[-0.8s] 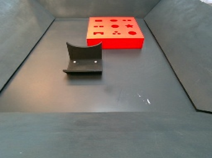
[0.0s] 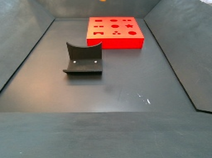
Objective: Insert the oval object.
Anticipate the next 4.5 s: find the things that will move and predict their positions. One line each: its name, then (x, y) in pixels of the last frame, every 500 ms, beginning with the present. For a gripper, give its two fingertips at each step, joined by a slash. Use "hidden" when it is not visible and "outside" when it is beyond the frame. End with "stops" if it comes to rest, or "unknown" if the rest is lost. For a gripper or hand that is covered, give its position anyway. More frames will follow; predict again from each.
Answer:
yellow oval peg: (103, 0) (103, 4) (106, 7) (110, 8) (113, 9) (113, 10) (114, 10) (114, 12) (115, 15) (115, 18)
robot gripper: outside outside outside outside (111, 3)/(115, 1) (111, 4)/(116, 1) (111, 5)/(116, 2) (112, 9)/(116, 7) (112, 13)/(117, 11) (113, 16)/(117, 14)

